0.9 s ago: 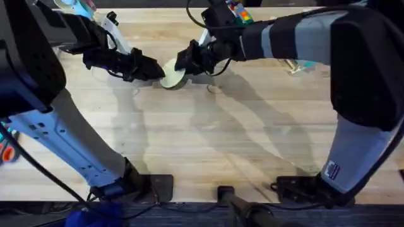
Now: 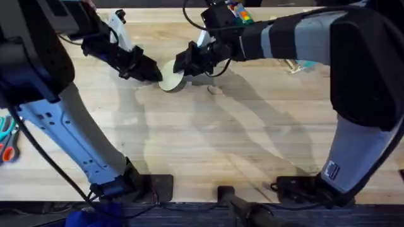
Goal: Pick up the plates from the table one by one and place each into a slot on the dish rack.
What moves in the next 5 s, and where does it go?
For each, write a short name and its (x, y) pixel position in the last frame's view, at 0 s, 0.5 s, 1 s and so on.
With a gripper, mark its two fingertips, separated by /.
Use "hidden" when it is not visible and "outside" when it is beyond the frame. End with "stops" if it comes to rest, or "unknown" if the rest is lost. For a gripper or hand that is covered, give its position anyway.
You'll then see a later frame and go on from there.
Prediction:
pale green plate: (171, 75) (184, 58) (201, 40) (243, 27) (293, 27) (334, 28) (340, 30) (328, 34) (316, 34) (313, 34) (314, 37)
robot's left gripper: (160, 77)/(160, 77) (145, 52)/(145, 52) (132, 25)/(132, 25) (112, 29)/(112, 29) (94, 32)/(109, 34) (79, 31)/(123, 36) stops
robot's right gripper: (178, 70)/(178, 70) (191, 46)/(191, 46) (204, 34)/(204, 34) (248, 22)/(248, 22) (309, 19)/(309, 19) (339, 20)/(339, 20) (350, 22)/(350, 22) (330, 31)/(330, 31) (317, 29)/(317, 29) (315, 30)/(315, 30) (320, 30)/(320, 30)

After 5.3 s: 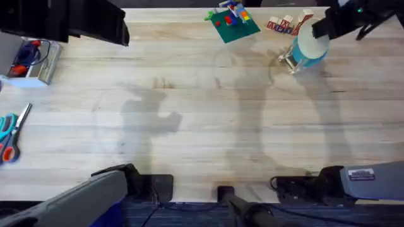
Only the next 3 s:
pale green plate: (313, 38) (311, 40) (309, 41) (305, 46) (300, 51) stops
robot's right gripper: (318, 33)/(318, 33) (315, 36)/(315, 36) (311, 36)/(311, 36) (307, 41)/(307, 41) (304, 45)/(305, 45) (303, 46)/(306, 44) (305, 42)/(308, 41)

